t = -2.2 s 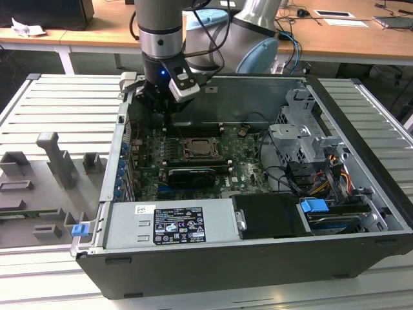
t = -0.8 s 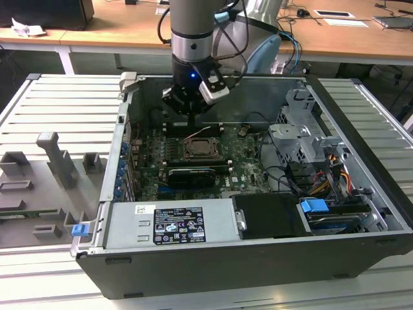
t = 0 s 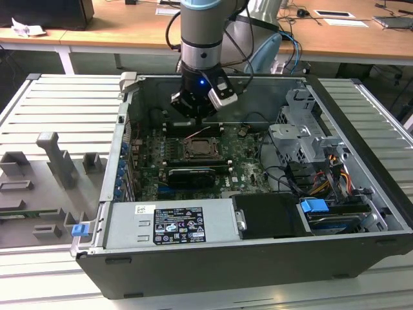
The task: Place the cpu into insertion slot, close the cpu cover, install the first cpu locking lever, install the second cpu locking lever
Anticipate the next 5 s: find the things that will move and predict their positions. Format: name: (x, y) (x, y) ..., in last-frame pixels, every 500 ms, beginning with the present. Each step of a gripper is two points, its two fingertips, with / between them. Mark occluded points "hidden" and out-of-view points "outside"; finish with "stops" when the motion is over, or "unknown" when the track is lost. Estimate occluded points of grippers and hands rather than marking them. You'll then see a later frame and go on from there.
gripper: (198, 130)/(198, 130) (198, 130)/(198, 130) (200, 130)/(199, 130) (202, 132)/(202, 132) (204, 134)/(204, 134) (205, 136)/(205, 136) stops

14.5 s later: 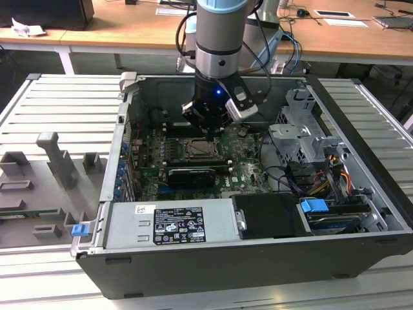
gripper: (210, 141)/(210, 141) (210, 143)/(210, 143) (210, 145)/(210, 145) (211, 146)/(210, 146) (211, 147)/(211, 147) (211, 149)/(211, 149) (212, 152)/(212, 152) (209, 149)/(209, 149) (204, 150)/(204, 150) (203, 153)/(203, 153) (203, 154)/(202, 154)

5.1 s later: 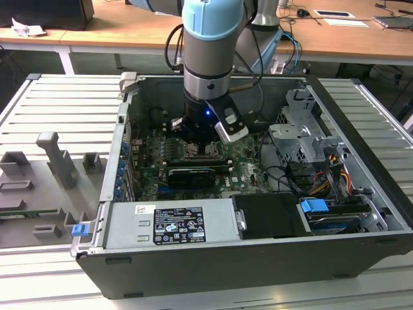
gripper: (202, 154)/(202, 154) (198, 156)/(198, 156) (196, 158)/(196, 158) (193, 158)/(193, 158) (191, 159)/(191, 159) (189, 158)/(188, 158) (187, 159)/(186, 159) (185, 160)/(185, 160) stops

